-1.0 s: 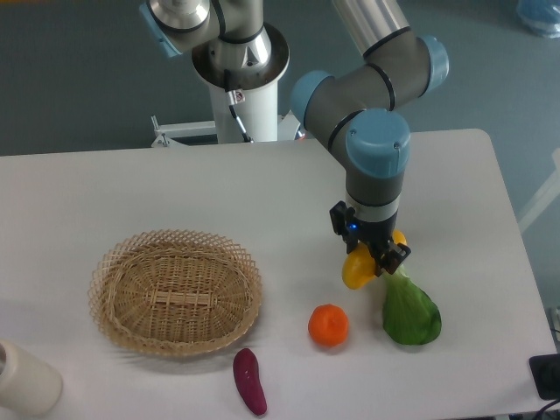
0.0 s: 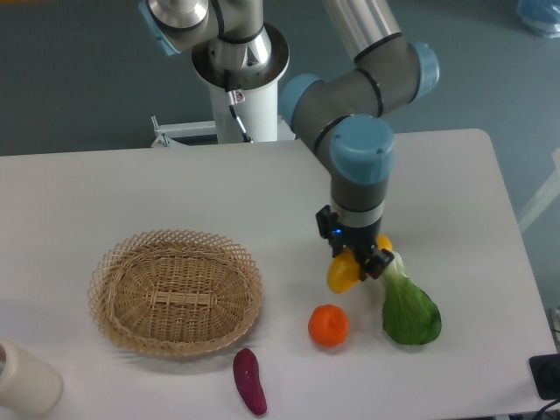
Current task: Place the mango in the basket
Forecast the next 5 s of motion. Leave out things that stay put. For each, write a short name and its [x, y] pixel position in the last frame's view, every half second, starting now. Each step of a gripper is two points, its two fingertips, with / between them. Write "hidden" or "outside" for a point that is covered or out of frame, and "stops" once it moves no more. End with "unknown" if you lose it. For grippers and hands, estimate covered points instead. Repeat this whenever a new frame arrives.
yellow mango: [359, 264] [288, 276] [211, 281] [175, 285] [157, 301] stops
gripper: [361, 273]/[340, 256] [289, 286]/[271, 268] [205, 292]/[189, 273] [176, 296]/[158, 279] [158, 301]/[131, 277] [158, 305]/[122, 278] [214, 295]/[177, 268] [314, 281]/[274, 253] [388, 257]/[349, 227] [403, 259]/[365, 228] [414, 254]/[377, 223]

